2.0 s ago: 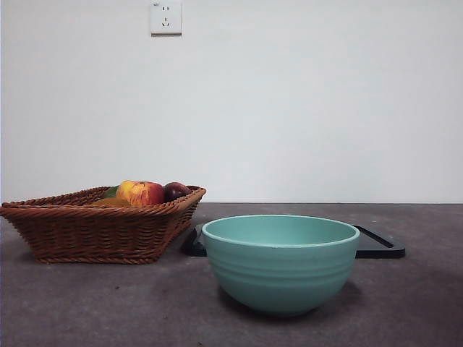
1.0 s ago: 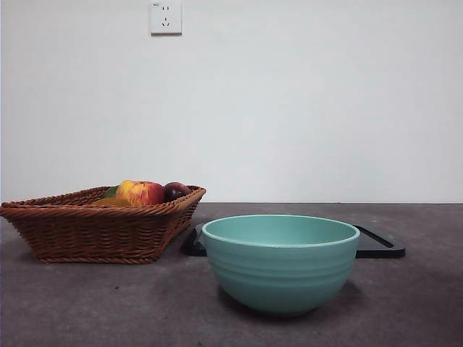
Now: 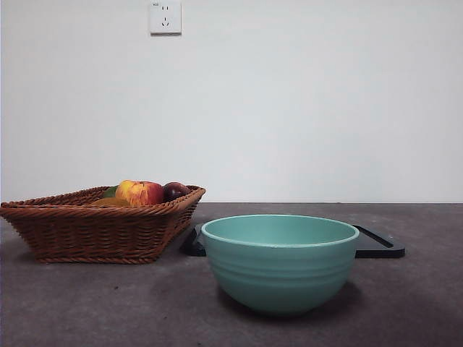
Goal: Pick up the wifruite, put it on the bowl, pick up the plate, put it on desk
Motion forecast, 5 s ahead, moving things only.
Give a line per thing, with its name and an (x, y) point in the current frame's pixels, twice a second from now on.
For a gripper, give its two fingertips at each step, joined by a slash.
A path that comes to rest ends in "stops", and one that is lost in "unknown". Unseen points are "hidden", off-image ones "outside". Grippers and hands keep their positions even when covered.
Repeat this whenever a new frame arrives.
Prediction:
left gripper: outside outside outside outside outside outside (9, 40)/(69, 0) (40, 74)/(101, 34) (62, 136)/(125, 121) (79, 198)/(136, 194) (86, 211)/(126, 209)

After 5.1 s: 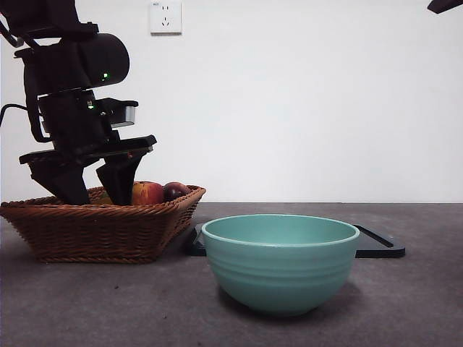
brown kiwi fruit: (108, 216) (120, 162) (197, 130) (266, 200) (284, 254) (287, 261) stops
left gripper: (88, 213)/(124, 212) (100, 156)/(142, 156) (173, 123)/(225, 121) (242, 193)/(295, 196) (259, 247)/(317, 251) (257, 175)/(318, 159) (183, 96)/(244, 63) (65, 50)/(123, 10) (24, 48)/(81, 0) stops
right gripper: (384, 0)/(429, 10) (384, 0)/(429, 10) (390, 0)/(435, 16) (393, 0)/(438, 19) (393, 0)/(438, 19) (393, 0)/(438, 19) (393, 0)/(438, 19) (393, 0)/(438, 19) (393, 0)/(438, 19) (377, 97)/(423, 136) (329, 195)/(365, 210)

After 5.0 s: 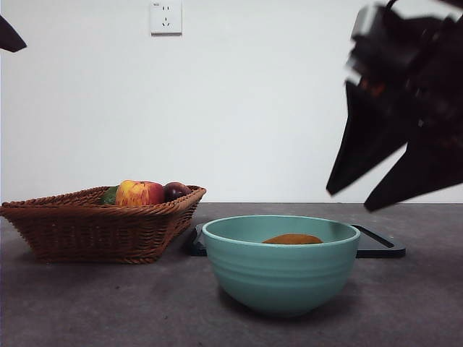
brown kiwi fruit: (290, 262) (291, 261) (288, 244) hidden (281, 213) hidden hidden hidden hidden hidden hidden
teal bowl: (281, 265) (282, 264) (278, 243) (276, 175) (273, 216) (273, 220) stops
left gripper: (25, 48)/(82, 0) (25, 48)/(82, 0) (25, 48)/(82, 0) (25, 48)/(82, 0) (25, 48)/(82, 0) (25, 48)/(82, 0) (26, 47)/(83, 0) (29, 45)/(86, 0) (40, 38)/(94, 0) (83, 40)/(132, 9) (201, 74)/(239, 42)
right gripper: (329, 193)/(367, 209) (322, 234)/(333, 236) (317, 215)/(329, 217) (308, 157)/(317, 158) (301, 198)/(313, 199) (301, 163)/(326, 168) (350, 61)/(382, 71) (400, 0)/(438, 15) (404, 0)/(443, 20) stops

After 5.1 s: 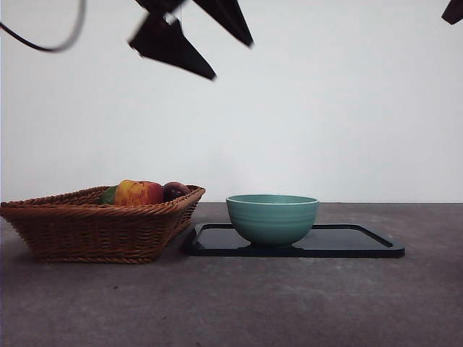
brown kiwi fruit: hidden hidden hidden hidden hidden hidden (271, 101) hidden (96, 125) (103, 203) (103, 215)
left gripper: (215, 78)/(252, 46) (250, 155)/(284, 140) (263, 201)/(297, 198) (263, 210)/(293, 207) (261, 211)/(289, 209) (259, 180)/(284, 178) (255, 95)/(283, 91) outside (74, 115)/(116, 115) (85, 197)/(122, 196) (80, 200)/(122, 198)

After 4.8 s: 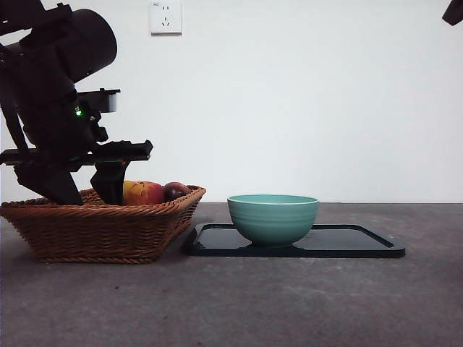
teal bowl: (273, 220) (273, 220) (273, 220) (273, 220) (273, 220) (273, 220) (273, 220) (273, 220) (273, 218) (287, 128) (336, 43)
left gripper: (84, 210)/(119, 209) (73, 181)/(127, 178) (69, 72)/(119, 36) (31, 40)/(82, 6) (25, 34)/(75, 0) (25, 33)/(75, 0) (25, 33)/(76, 0) (23, 34)/(74, 0) stops
right gripper: (406, 0)/(445, 21) (406, 0)/(445, 21) (402, 0)/(441, 18) (402, 0)/(441, 18) (402, 0)/(441, 18) (362, 35)/(401, 58) (314, 121)/(349, 134) (294, 190)/(327, 198) (300, 204)/(312, 207) (318, 116)/(326, 119) (376, 35)/(387, 38)

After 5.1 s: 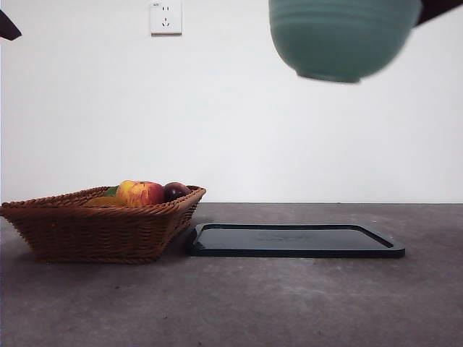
teal bowl: (343, 33) (338, 172) (309, 253) (296, 266) stops
left gripper: (20, 36)/(71, 0) (20, 36)/(71, 0) (20, 36)/(71, 0) (20, 36)/(71, 0) (20, 36)/(71, 0) (20, 36)/(71, 0) (19, 36)/(70, 0) (19, 33)/(70, 0) (25, 18)/(75, 0) (30, 8)/(81, 0) (30, 8)/(81, 0)
right gripper: (383, 25)/(395, 29) (370, 151)/(384, 155) (342, 234)/(356, 237) (328, 236)/(348, 238) (320, 159)/(356, 167) (335, 32)/(371, 49) (350, 0)/(388, 21) (353, 0)/(393, 23) (348, 0)/(388, 12) (343, 0)/(383, 1) (343, 0)/(383, 1)

